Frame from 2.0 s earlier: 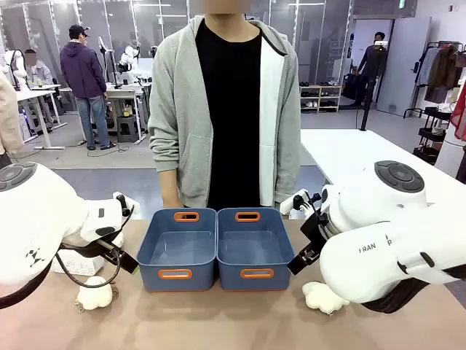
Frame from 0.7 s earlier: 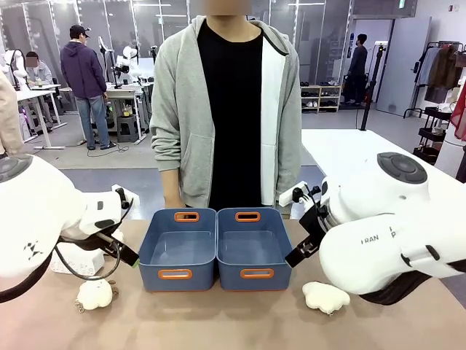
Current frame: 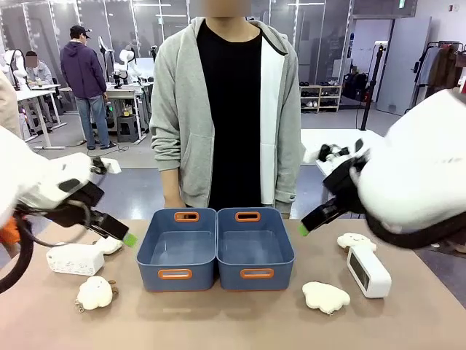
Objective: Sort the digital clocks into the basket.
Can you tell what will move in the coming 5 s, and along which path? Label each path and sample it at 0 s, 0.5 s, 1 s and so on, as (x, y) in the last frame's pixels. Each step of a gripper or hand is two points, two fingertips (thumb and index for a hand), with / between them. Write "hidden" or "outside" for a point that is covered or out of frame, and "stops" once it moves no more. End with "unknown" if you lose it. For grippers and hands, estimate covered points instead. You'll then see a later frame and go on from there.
white plush toy: (109, 242) (109, 242) (109, 242) (109, 242) (109, 242) (109, 242) (114, 246) (149, 236) (183, 225) (183, 235) (183, 244)
hand on the left: (186, 217)/(178, 224) (186, 217)/(178, 224) (186, 217)/(178, 224) (189, 217)/(182, 223) (191, 214)/(183, 221) (108, 218)/(92, 230) (130, 248)/(111, 255) (162, 236)/(149, 245) (194, 224)/(186, 235) (184, 223)/(176, 233) (174, 222)/(166, 231)
hand on the right: (279, 220)/(282, 227) (279, 220)/(282, 227) (279, 220)/(282, 227) (284, 217)/(288, 222) (298, 217)/(304, 220) (304, 216)/(309, 221) (293, 210)/(294, 215) (291, 211)/(291, 217) (289, 213)/(288, 219) (287, 211)/(286, 217) (285, 209)/(283, 214)
robot's left gripper: (131, 239)/(110, 232) (43, 204)/(43, 215) outside outside outside stops
robot's right gripper: (329, 219)/(305, 228) (359, 214)/(356, 203) (439, 217)/(455, 195) (460, 224)/outside (464, 226)/outside (463, 227)/outside (463, 227)/outside (463, 227)/outside (463, 227)/outside (455, 224)/(462, 202) (406, 226)/(381, 212)

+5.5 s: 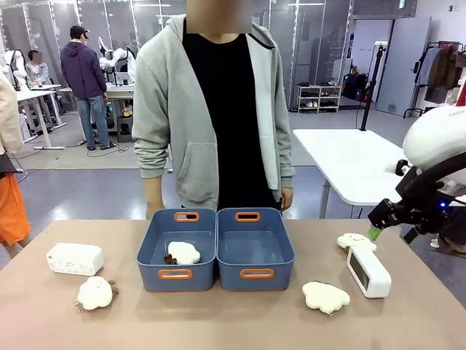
white digital clock: (368, 271) (368, 271) (368, 271) (368, 271) (366, 271) (369, 252) (375, 229) (393, 216) (410, 203) (396, 195) (347, 196)
white plush toy: (356, 244) (356, 244) (356, 244) (356, 244) (356, 244) (351, 243) (333, 242) (272, 244) (211, 246) (175, 243) (175, 237)
hand on the left: (163, 222)/(156, 229) (190, 218)/(183, 225) (208, 217)/(201, 223) (216, 214)/(209, 221) (220, 211)/(214, 218) (219, 209)/(213, 217) (214, 209)/(208, 217) (199, 209)/(193, 216) (184, 209)/(179, 216) (174, 212)/(168, 218) (176, 217)/(170, 224)
hand on the right: (282, 206)/(281, 212) (286, 208)/(285, 214) (296, 215)/(298, 220) (307, 219)/(311, 224) (315, 220)/(319, 226) (324, 227)/(333, 237) (319, 234)/(332, 247) (260, 232)/(265, 247) (201, 230)/(198, 248) (181, 209)/(174, 227) (204, 180)/(200, 195)
robot's right gripper: (405, 244)/(371, 239) (398, 262)/(363, 257) (384, 267)/(351, 264) (377, 279)/(355, 278) (371, 280)/(359, 279) (372, 275)/(355, 274) (382, 235)/(365, 231) (463, 213)/(453, 202) (458, 209)/(451, 197) (390, 205)/(379, 197) (348, 209)/(336, 204)

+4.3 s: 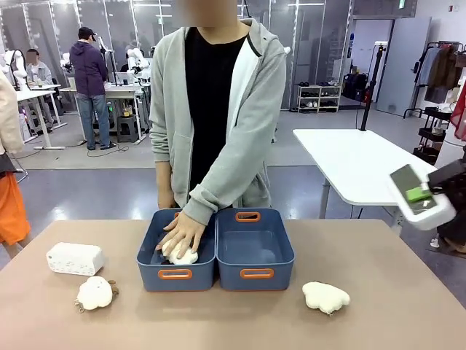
white digital clock: (421, 195) (359, 194) (328, 198) (295, 210) (269, 223) (264, 237) (262, 247) (262, 250) stops
white plush toy: (175, 246) (175, 237) stops
white plush toy: (96, 293) (96, 293) (96, 293) (96, 293) (96, 293) (96, 293) (96, 293) (96, 293) (97, 294) (112, 277) (134, 248)
hand on the left: (175, 209)/(170, 216) (172, 215)/(166, 222) (181, 221)/(175, 227) (176, 222)/(170, 229) (174, 220)/(168, 228) (181, 213)/(175, 220) (171, 209)/(163, 217) (151, 229)/(137, 241) (131, 265)/(110, 283) (130, 267)/(111, 284) (140, 243)/(129, 257)
hand on the right: (165, 229)/(157, 249) (204, 180)/(200, 195) outside outside outside outside outside outside outside outside outside
robot's right gripper: (415, 207)/(405, 197) (357, 206)/(345, 200) (332, 210)/(318, 205) (275, 219)/(261, 217) (274, 229)/(260, 228) (270, 241)/(253, 242) (274, 244)/(246, 246) (274, 240)/(245, 242) (275, 241)/(246, 243) (274, 240)/(245, 242) (286, 226)/(255, 223)

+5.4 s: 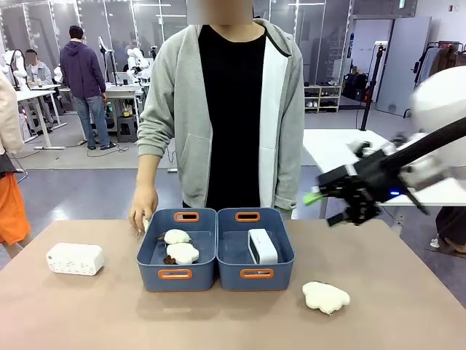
white plush toy: (146, 225) (160, 195) (193, 243) (196, 250) stops
white plush toy: (325, 297) (325, 297) (325, 297) (325, 297) (325, 297) (325, 297) (325, 297) (325, 295) (322, 284) (307, 269) (246, 236)
hand on the left: (149, 219)/(143, 233) (169, 185)/(160, 197) (200, 232)/(198, 247) (201, 216)/(201, 229) (177, 200)/(173, 208) (152, 217)/(146, 223) (161, 211)/(155, 218) (169, 207)/(162, 213) (173, 206)/(166, 212) stops
hand on the right: (277, 221)/(282, 227) (283, 223)/(287, 229) (286, 219)/(288, 224) (281, 214)/(283, 220) (277, 212)/(280, 219) (284, 214)/(289, 220) (300, 218)/(306, 225) (312, 225)/(320, 233) (309, 247)/(320, 256) (295, 258)/(306, 268) (241, 228)/(243, 236)
robot's left gripper: outside outside outside outside outside (43, 234)/(47, 215) (51, 236)/(60, 212) (46, 244)/(56, 220) (61, 250)/(75, 228) (66, 260)/(79, 239) (77, 270)/(81, 264)
robot's right gripper: (326, 223)/(305, 201) (383, 237)/(380, 201) (437, 250)/(438, 212) (429, 250)/(428, 213) stops

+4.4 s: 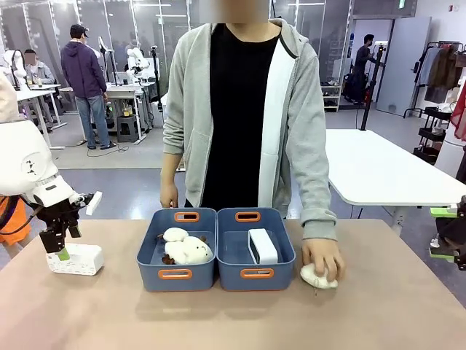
white digital clock: (76, 259) (74, 259) (73, 259) (84, 234) (115, 216) (31, 195) (27, 206) (145, 194) (212, 208) (240, 220) (235, 223)
white plush toy: (319, 276) (258, 242) (197, 209) (193, 228) (197, 234) stops
hand on the left: (176, 205)/(169, 211) (175, 205)/(168, 211) (175, 206)/(167, 211) (172, 205)/(165, 209) (167, 214)/(160, 221) (170, 217)/(163, 223) (162, 221)/(154, 227) (166, 216)/(159, 222) (182, 213)/(175, 220) (188, 212)/(181, 219) (190, 212)/(182, 219)
hand on the right: (306, 264)/(319, 275) (252, 234)/(256, 242) (197, 203)/(193, 209) (191, 217)/(189, 225) (275, 182)/(282, 184) (275, 184)/(276, 190) outside (275, 199)/(276, 205) (279, 218)/(282, 224) (281, 224)/(285, 230) outside
robot's left gripper: (65, 259)/(77, 238) (75, 269)/(82, 258) (78, 267)/(81, 262) (91, 244)/(95, 235) (124, 225)/(127, 215) (35, 201)/(34, 192) (37, 211)/(35, 201) (157, 205)/(160, 192) (216, 218)/(223, 204) (233, 233)/(248, 225) (222, 227)/(237, 223)

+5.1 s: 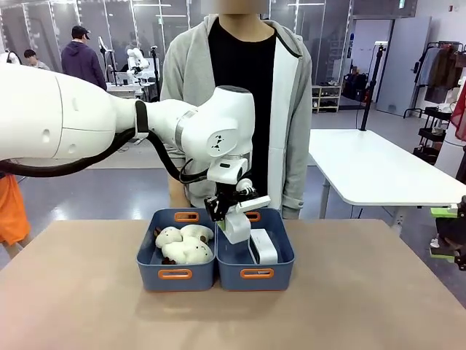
white digital clock: (234, 224) (237, 244) (237, 258) stops
robot's left gripper: (225, 229)/(240, 224) (233, 242)/(249, 235) (231, 240)/(253, 230) (232, 240)/(254, 229) (232, 240)/(254, 229) (231, 237)/(252, 226) (224, 235)/(238, 218) (176, 235)/(183, 220) (90, 236)/(105, 228) (7, 236)/(23, 244) outside

